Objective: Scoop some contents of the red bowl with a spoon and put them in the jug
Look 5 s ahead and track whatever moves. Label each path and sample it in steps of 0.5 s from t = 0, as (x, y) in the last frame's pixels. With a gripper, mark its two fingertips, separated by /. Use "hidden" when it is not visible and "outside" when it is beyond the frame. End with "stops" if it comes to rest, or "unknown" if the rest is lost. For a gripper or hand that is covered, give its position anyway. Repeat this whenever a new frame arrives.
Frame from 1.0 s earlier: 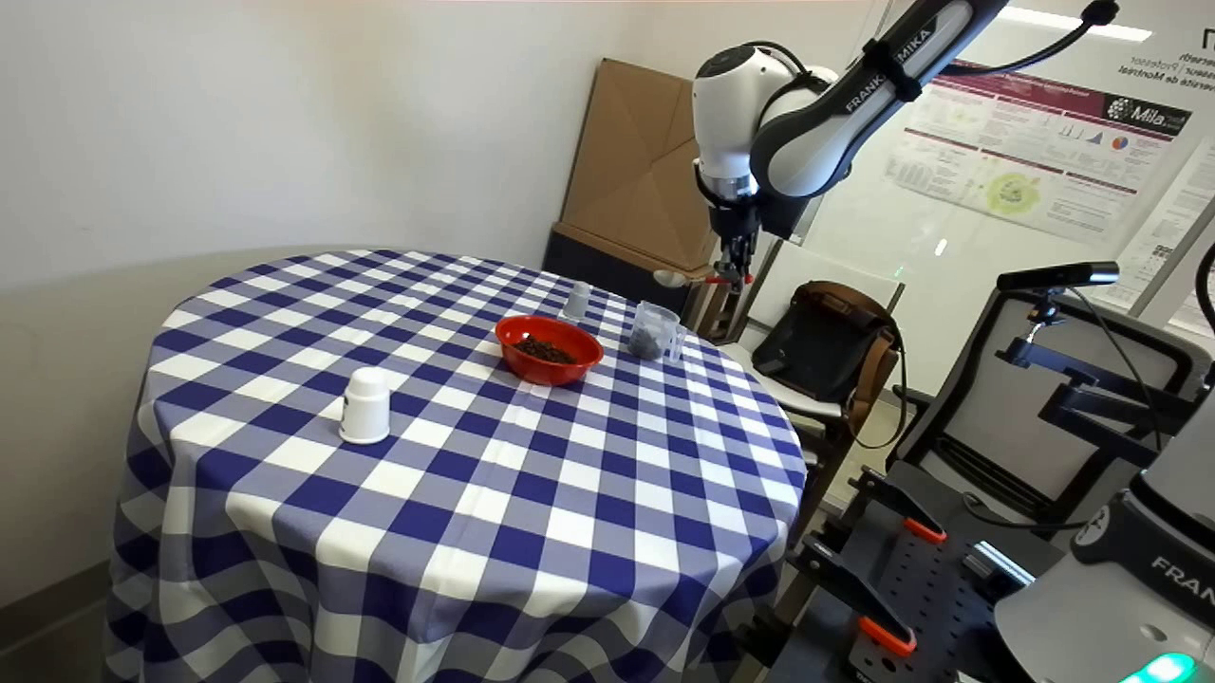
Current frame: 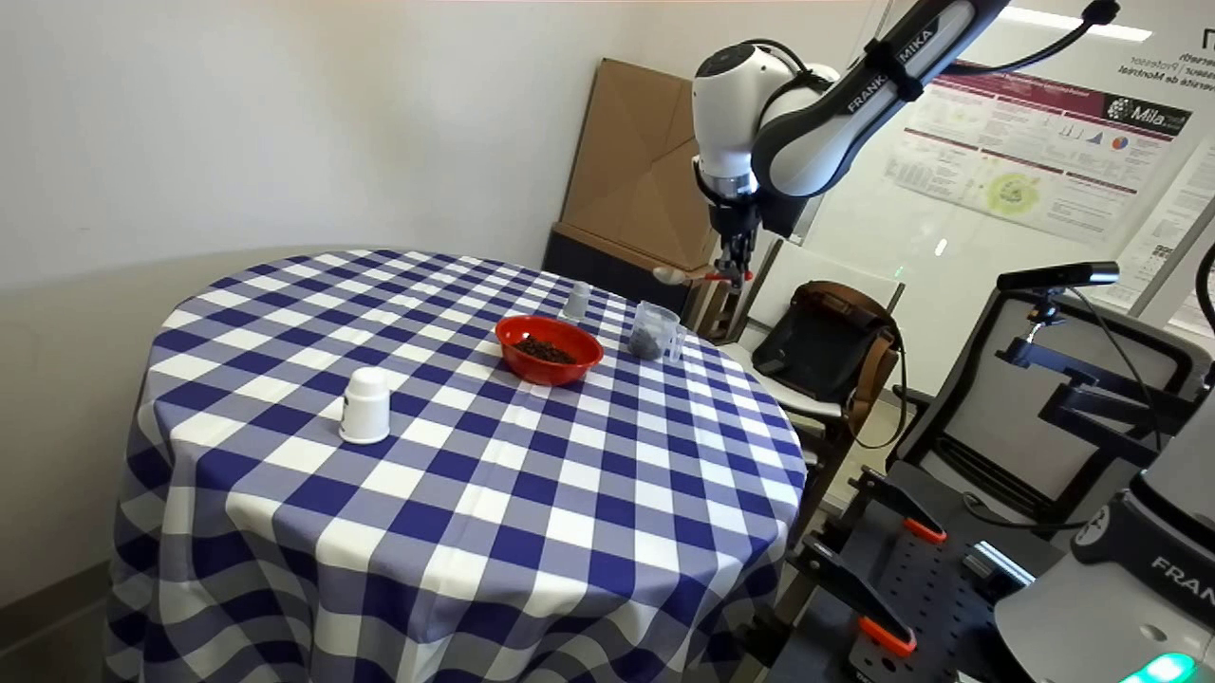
metal spoon with red handle: (697, 277) (697, 276) (692, 269) (659, 253) (601, 248) (583, 251) (575, 274) (561, 305) (558, 332) (560, 349) (562, 353)
gripper: (741, 277)/(736, 285) (741, 276)/(737, 283) (739, 272)/(734, 280) (703, 259)/(697, 265) (645, 259)/(639, 265) (633, 259)/(626, 266) (621, 282)/(615, 289) (607, 313)/(600, 320) (605, 340)/(599, 348) (604, 354)/(598, 362) (612, 354)/(598, 371)

